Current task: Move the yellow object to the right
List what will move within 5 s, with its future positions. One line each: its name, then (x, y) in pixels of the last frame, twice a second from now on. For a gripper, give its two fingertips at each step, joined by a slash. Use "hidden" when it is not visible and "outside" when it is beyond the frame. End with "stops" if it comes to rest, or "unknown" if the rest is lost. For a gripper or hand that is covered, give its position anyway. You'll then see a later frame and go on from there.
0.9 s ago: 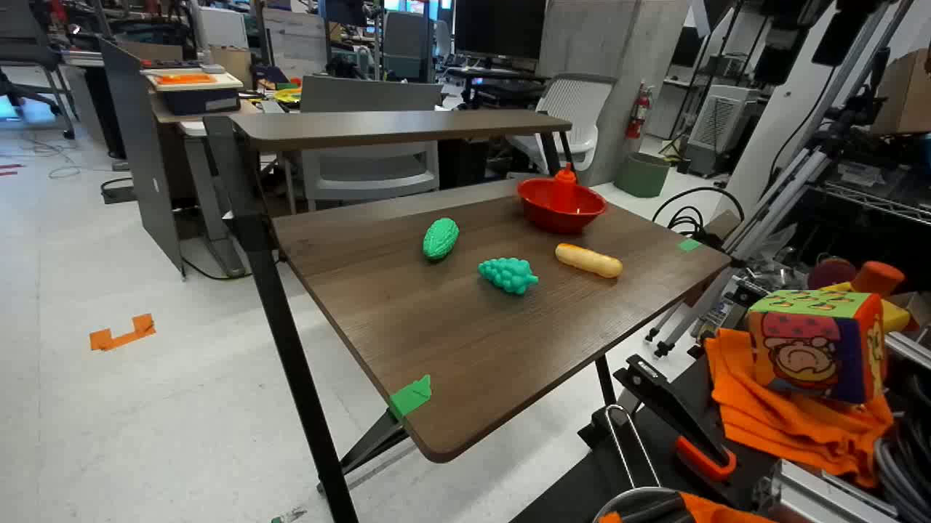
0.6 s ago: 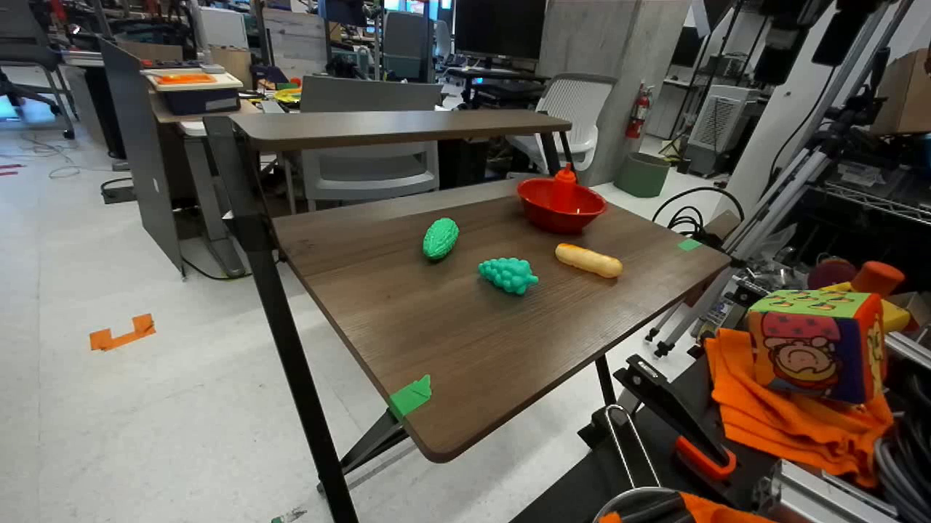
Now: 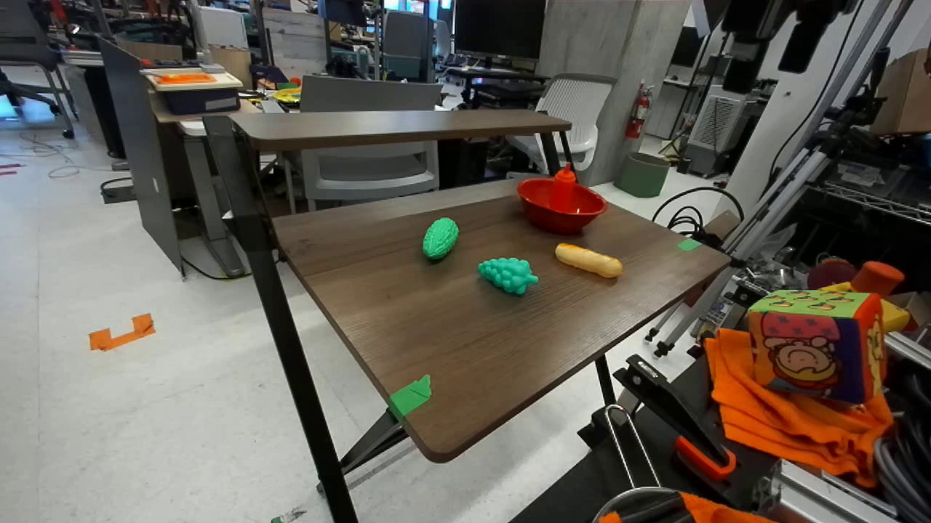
yellow toy bread stick: (589, 260) (589, 260) (589, 260) (589, 260) (589, 260) (589, 260) (589, 260) (587, 258) (599, 242) (647, 206) (686, 177)
black robot gripper: (736, 92)/(791, 71) (636, 143)/(675, 123) (579, 200)/(604, 177) (561, 234)/(591, 215) (559, 256)/(596, 238) (565, 265)/(606, 247) (572, 275)/(604, 259) (577, 269)/(594, 257) (589, 253)/(604, 240) (636, 214)/(654, 203) (674, 183)/(695, 175)

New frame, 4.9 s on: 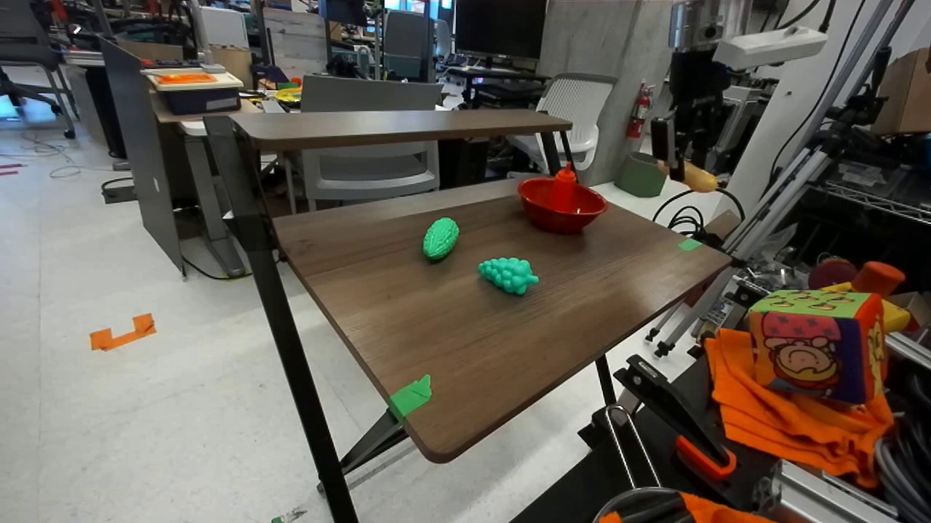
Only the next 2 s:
yellow toy bread stick: (688, 174) (672, 198) (655, 222) stops
black robot gripper: (676, 180)/(697, 171) (661, 203)/(680, 195) (645, 226)/(663, 219) (631, 226)/(660, 213) (644, 193)/(676, 176)

